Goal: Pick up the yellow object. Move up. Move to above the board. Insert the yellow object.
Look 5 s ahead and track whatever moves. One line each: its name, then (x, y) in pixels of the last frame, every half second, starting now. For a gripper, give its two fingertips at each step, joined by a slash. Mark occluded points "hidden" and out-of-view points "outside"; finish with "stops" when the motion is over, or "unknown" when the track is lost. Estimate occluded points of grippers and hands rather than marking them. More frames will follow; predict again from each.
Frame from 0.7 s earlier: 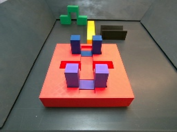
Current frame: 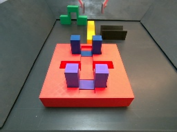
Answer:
yellow bar: (91, 32) (91, 32) (91, 32) (91, 32) (90, 32) (89, 32) (88, 32) (88, 29) (88, 22) hidden hidden
gripper: (102, 11)/(84, 12) (101, 22)/(84, 22) (99, 31)/(83, 30) (98, 34)/(83, 33) (95, 34)/(85, 34) (92, 34)/(86, 34) (92, 34)/(86, 34) (92, 33)/(85, 33) (92, 23)/(85, 23) outside outside

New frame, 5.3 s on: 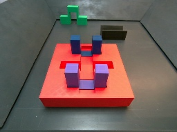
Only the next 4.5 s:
yellow bar: hidden hidden (81, 1) (91, 18) (93, 36) (87, 47) (86, 51) (87, 53) (88, 58) (89, 63)
gripper: outside outside outside (99, 16)/(83, 16) (95, 41)/(82, 40) (94, 46)/(80, 46) (92, 48)/(79, 48) (92, 49)/(79, 49) (96, 53)/(83, 53) (93, 59)/(81, 59)

